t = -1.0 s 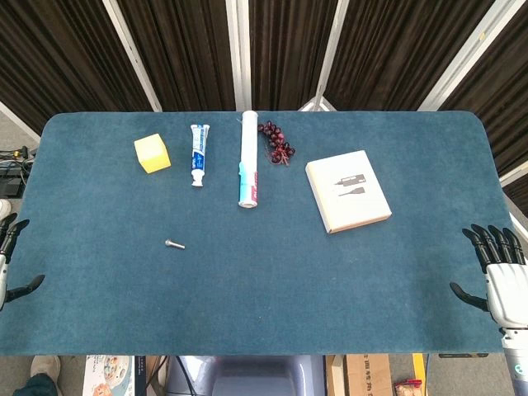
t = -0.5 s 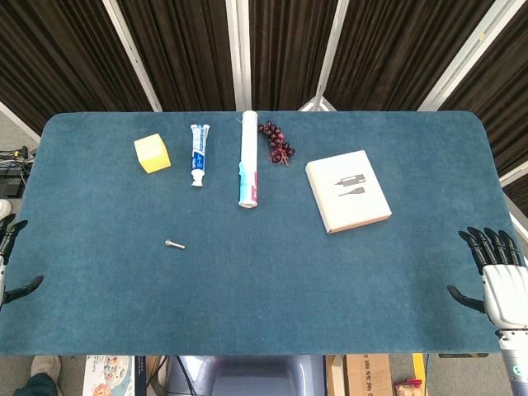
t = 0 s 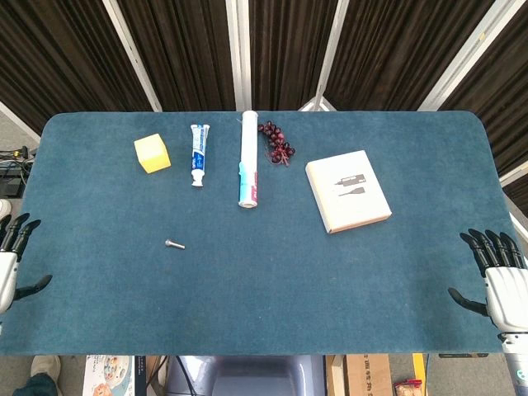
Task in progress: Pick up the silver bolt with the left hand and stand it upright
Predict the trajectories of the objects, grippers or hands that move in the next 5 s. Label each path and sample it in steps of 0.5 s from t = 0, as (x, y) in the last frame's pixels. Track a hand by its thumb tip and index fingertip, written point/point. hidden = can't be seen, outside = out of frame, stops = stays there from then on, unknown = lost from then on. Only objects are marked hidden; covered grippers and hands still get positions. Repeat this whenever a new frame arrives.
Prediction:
left robot hand: (51, 276)/(40, 221) (87, 250)/(96, 206) (132, 249)/(150, 216) (159, 254)/(174, 226) (171, 256)/(182, 234) (176, 255)/(184, 238) (178, 254)/(184, 242) (178, 253)/(183, 244) stops

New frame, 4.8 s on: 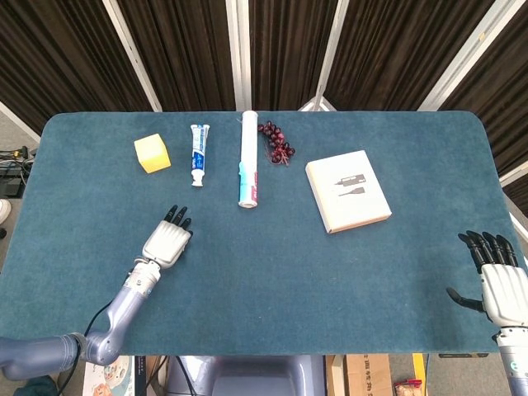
silver bolt: hidden hidden (175, 239) (175, 240) (174, 242) (169, 245) (167, 247) (164, 249) stops
left robot hand: (178, 252)/(181, 246) (177, 251)/(180, 245) (178, 244)/(182, 238) (175, 245)/(178, 238) (172, 246)/(173, 238) (167, 248)/(168, 242) (164, 250)/(166, 244) (161, 251)/(164, 243) (158, 251)/(164, 234) (134, 248)/(143, 218) (69, 260)/(65, 215)

